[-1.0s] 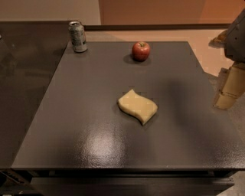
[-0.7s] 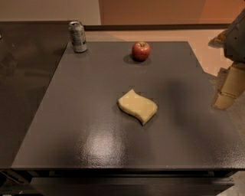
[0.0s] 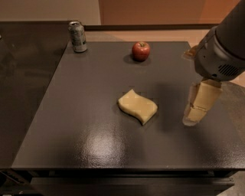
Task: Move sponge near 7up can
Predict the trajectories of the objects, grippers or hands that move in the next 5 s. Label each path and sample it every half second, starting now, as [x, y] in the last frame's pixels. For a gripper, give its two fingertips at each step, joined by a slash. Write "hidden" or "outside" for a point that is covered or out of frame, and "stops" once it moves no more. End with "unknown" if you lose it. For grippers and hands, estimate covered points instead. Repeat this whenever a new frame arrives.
yellow sponge: [138, 106] [138, 106] [138, 106] [138, 106] [138, 106] [137, 108] [136, 109] [134, 103] [126, 85] [117, 72] [112, 64]
robot gripper: [186, 123]/[183, 56] [168, 131]/[168, 67] [153, 136]/[155, 75] [142, 137]/[146, 81] [135, 134]/[139, 88] [133, 124]/[137, 95] [133, 120]/[135, 99] [130, 114]/[132, 93] [121, 96]/[124, 77] [113, 82]/[116, 64] [108, 73]/[111, 57]

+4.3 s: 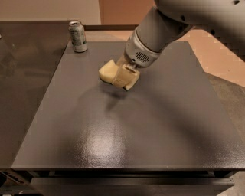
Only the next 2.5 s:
yellow sponge: [119, 75] [113, 67] [108, 59] [102, 54] [97, 54] [94, 54]
robot gripper: [115, 85]/[118, 66] [110, 76]/[112, 59] [104, 68]/[107, 52] [99, 62]/[102, 47] [93, 61]/[97, 47] [91, 62]/[94, 48]

